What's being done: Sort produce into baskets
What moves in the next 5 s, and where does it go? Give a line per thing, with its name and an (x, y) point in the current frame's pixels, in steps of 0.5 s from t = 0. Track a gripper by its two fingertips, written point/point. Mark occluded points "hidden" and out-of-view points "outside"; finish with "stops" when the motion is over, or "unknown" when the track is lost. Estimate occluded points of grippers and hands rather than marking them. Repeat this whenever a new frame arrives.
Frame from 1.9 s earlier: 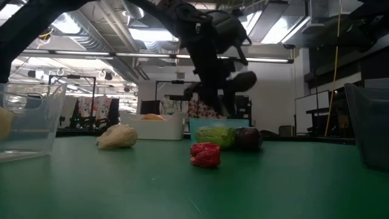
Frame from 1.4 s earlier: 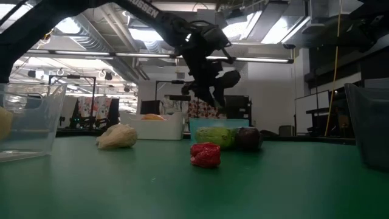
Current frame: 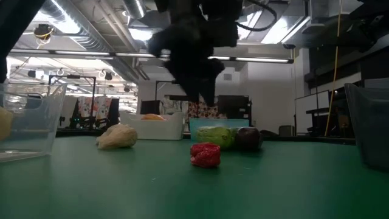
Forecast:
light green bumpy gourd: (216, 137) (216, 137) (210, 137) (202, 137) (232, 66) (266, 12) (272, 9) (276, 6) (276, 7) (276, 8) (300, 23)
robot's left gripper: (212, 105)/(199, 102) (223, 105)/(200, 106) (216, 138)/(193, 140) (208, 146)/(197, 149) (237, 79)/(236, 78) (279, 2)/outside outside outside outside outside (256, 52)/(264, 48)
robot's right gripper: (358, 9)/(337, 39) (357, 10)/(337, 40) (357, 11)/(337, 40) (352, 13)/(335, 41) (347, 9)/(332, 38) outside outside outside outside outside outside

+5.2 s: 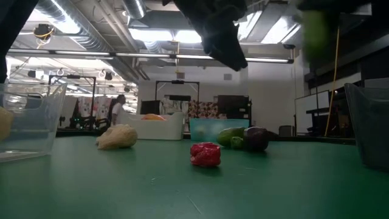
dark green cucumber: (234, 137) (234, 137) (234, 137) (234, 137) (234, 137) (228, 136) (231, 116) (250, 65) (266, 19) hidden hidden
robot's left gripper: (240, 69)/(246, 65) (237, 71)/(246, 65) (239, 70)/(248, 64) (238, 73)/(247, 68) (231, 107)/(245, 110) (231, 142)/(245, 147) (232, 138)/(240, 141) (241, 99)/(249, 98) (273, 19)/(283, 11) outside outside
robot's right gripper: outside/(294, 9) outside outside outside outside outside outside outside outside outside outside

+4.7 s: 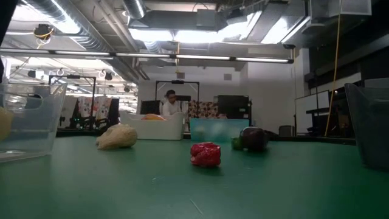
dark green cucumber: hidden hidden hidden hidden hidden (182, 1) (182, 1) (184, 1) (194, 2) (198, 4) (315, 7)
robot's left gripper: outside outside outside outside outside outside outside outside outside outside (203, 12)/outside

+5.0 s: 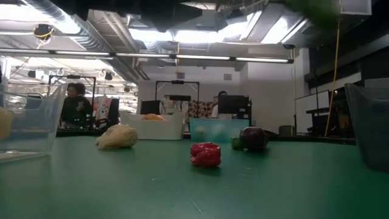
dark purple eggplant: (253, 139) (253, 139) (253, 139) (253, 139) (253, 139) (253, 139) (249, 138) (246, 119) (236, 22) hidden hidden
small green pepper: (238, 144) (238, 144) (238, 144) (238, 144) (238, 144) (236, 143) (228, 142) (214, 142) stops
robot's left gripper: (203, 12)/outside (202, 16)/outside (202, 22)/outside (210, 40)/(216, 21) (240, 90)/(258, 82) (259, 124)/(282, 121) (252, 141)/(272, 141) (259, 139)/(268, 139) (305, 11)/outside outside outside

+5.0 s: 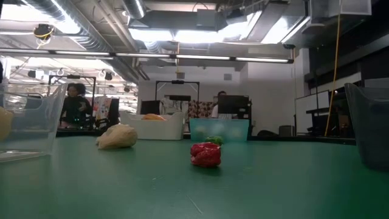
dark purple eggplant: hidden hidden hidden hidden hidden hidden hidden (222, 2) (298, 4) hidden hidden
robot's left gripper: outside outside outside outside outside outside outside outside (213, 33)/(210, 18) (220, 39)/(217, 23) (222, 74)/(221, 69)

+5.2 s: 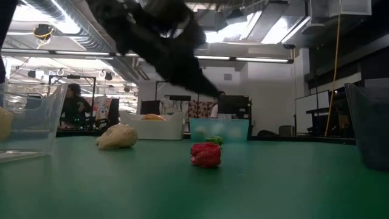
small green pepper: (214, 142) (214, 142) (216, 142) (218, 127) (145, 68) hidden hidden hidden hidden hidden hidden
robot's left gripper: (220, 93)/(220, 92) (220, 132)/(220, 134) (217, 147)/(216, 149) (217, 144)/(217, 145) (169, 83)/(167, 79) outside outside outside (51, 17)/outside (185, 46)/(165, 27) (213, 104)/(183, 94)

